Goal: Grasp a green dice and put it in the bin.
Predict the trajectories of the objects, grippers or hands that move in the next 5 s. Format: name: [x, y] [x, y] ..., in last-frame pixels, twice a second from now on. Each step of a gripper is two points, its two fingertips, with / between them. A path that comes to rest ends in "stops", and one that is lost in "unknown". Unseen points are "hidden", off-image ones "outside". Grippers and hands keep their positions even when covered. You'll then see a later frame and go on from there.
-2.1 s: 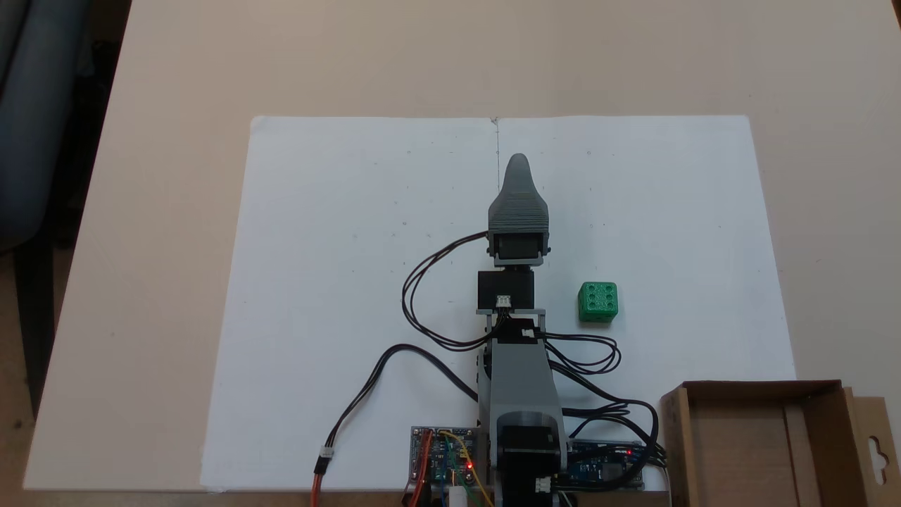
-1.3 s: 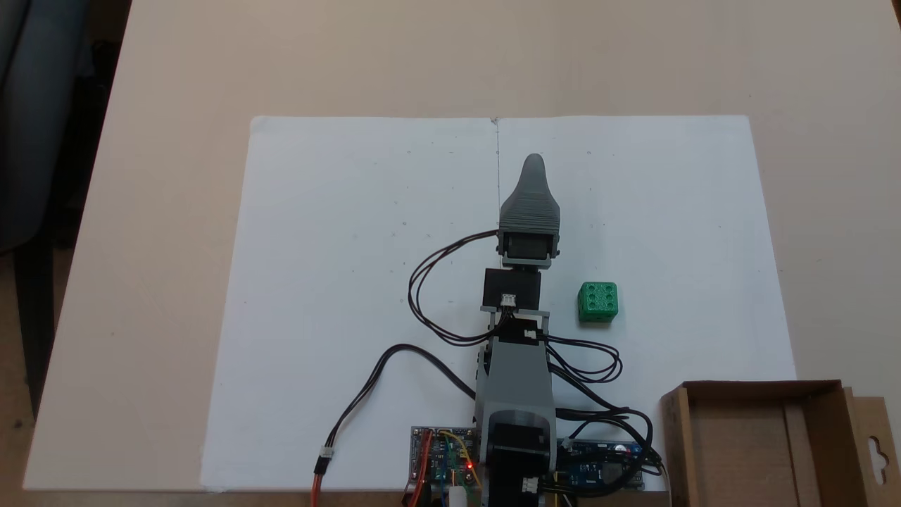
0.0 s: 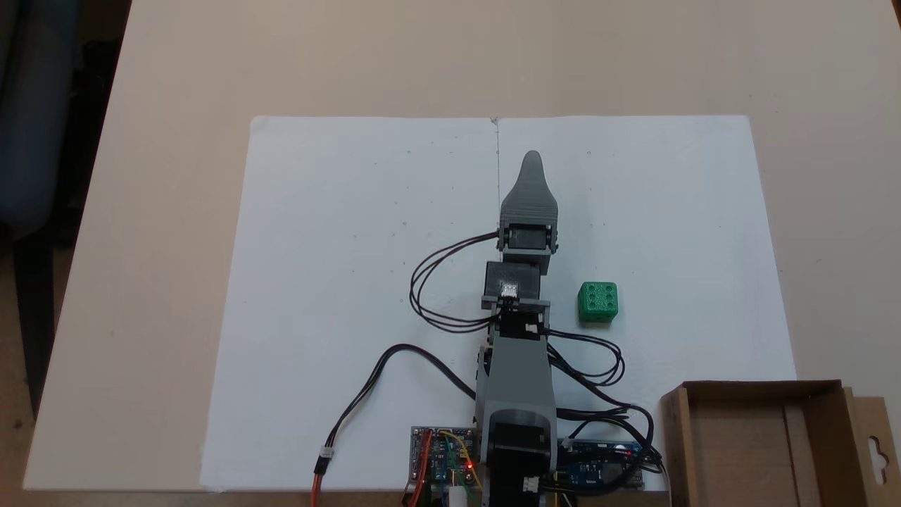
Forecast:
gripper: [529, 143]/[525, 161] [555, 65]/[547, 108] [537, 126]/[531, 180] [517, 219]/[521, 273] [538, 189]/[541, 244] [576, 192]/[576, 245] [606, 220]/[606, 273] [609, 225]/[611, 279] [592, 244]/[594, 296] [595, 240]/[596, 293] [601, 237]/[601, 289]

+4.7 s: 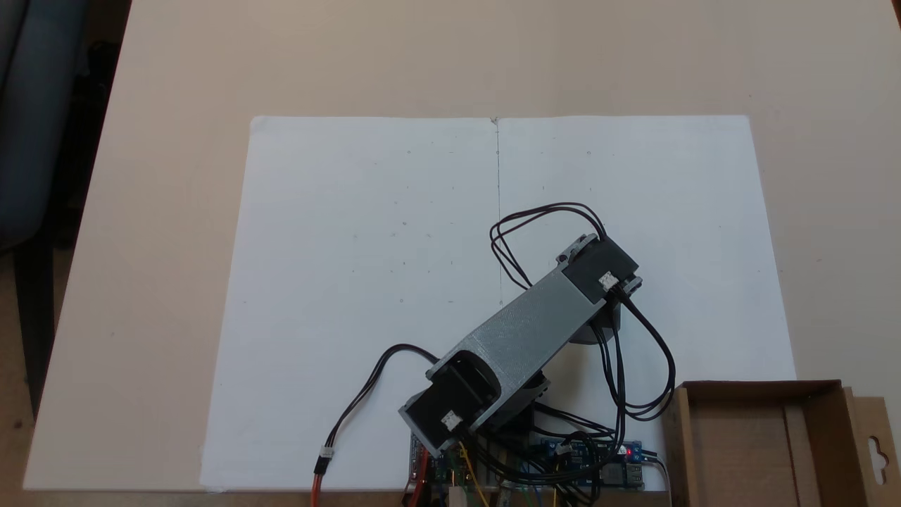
gripper: [596, 241]/[595, 294] [603, 238]/[603, 290] [611, 238]/[609, 289] [609, 241]/[607, 291] [606, 245]/[605, 295] [604, 245]/[603, 294] [604, 246]/[603, 294] [614, 241]/[612, 289] [609, 247]/[607, 294] [610, 244]/[610, 292] [611, 244]/[614, 291]

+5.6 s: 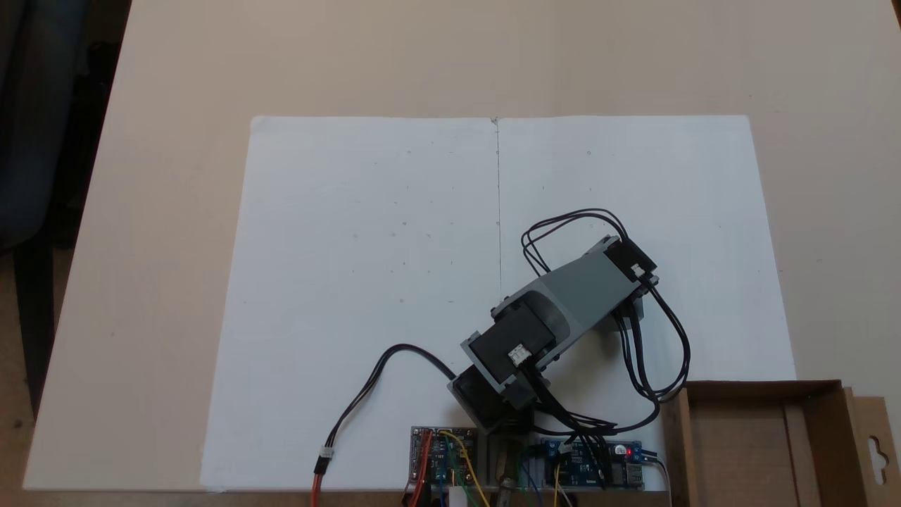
green dice: hidden hidden hidden hidden hidden hidden hidden [776, 452] [751, 452] [744, 452] [743, 452]
gripper: [607, 252]/[611, 294] [604, 260]/[608, 294] [601, 269]/[604, 293] [620, 247]/[615, 271] [726, 208]/[703, 228] [811, 295]/[778, 305] [895, 403]/[855, 401] [891, 445]/[837, 440] outside/[857, 344] [771, 64]/[726, 116] [570, 43]/[557, 101]

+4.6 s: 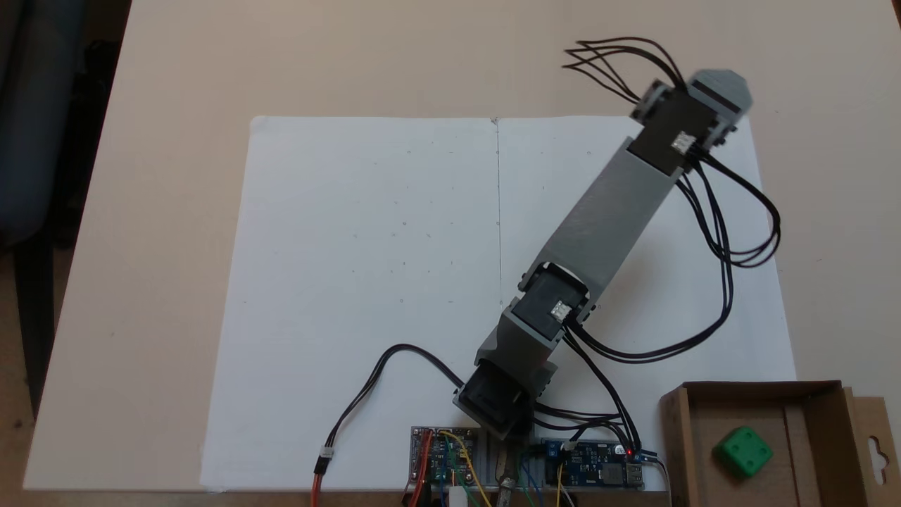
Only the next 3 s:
gripper: [730, 37]/[692, 93] [543, 55]/[534, 112] [509, 50]/[504, 101] [508, 92]/[503, 132] [512, 141]/[506, 172] [516, 156]/[509, 171] [521, 164]/[514, 167]

